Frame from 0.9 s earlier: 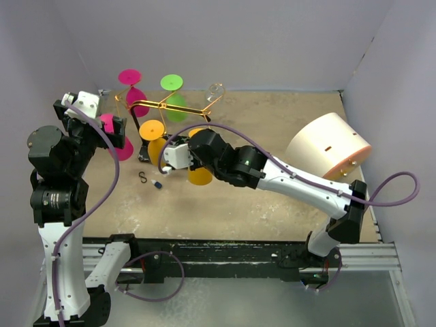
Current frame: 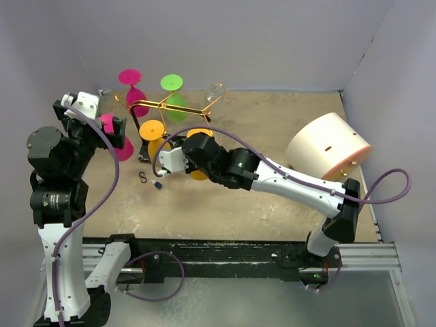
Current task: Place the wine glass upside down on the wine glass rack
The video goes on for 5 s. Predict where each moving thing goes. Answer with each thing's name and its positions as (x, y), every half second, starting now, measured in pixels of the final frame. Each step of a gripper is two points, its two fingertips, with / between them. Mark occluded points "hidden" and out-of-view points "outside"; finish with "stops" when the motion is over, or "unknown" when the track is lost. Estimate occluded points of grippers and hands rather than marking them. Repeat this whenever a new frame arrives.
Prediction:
robot's left gripper: (91, 107)/(126, 117) (91, 108)/(125, 118) (92, 108)/(126, 118) (92, 108)/(126, 118) (92, 108)/(126, 118) (95, 110)/(128, 119) (111, 108)/(140, 120) (94, 106)/(127, 113) (81, 109)/(116, 112) (91, 113)/(125, 119) (90, 116)/(123, 121)
robot's right gripper: (200, 143)/(200, 140) (199, 143)/(198, 139) (195, 145)/(195, 140) (192, 148)/(191, 143) (189, 158)/(188, 143) (195, 157)/(196, 139) (263, 105)/(292, 83) (303, 93)/(340, 85) (317, 100)/(355, 94) (323, 116)/(360, 110) (320, 115)/(356, 110)

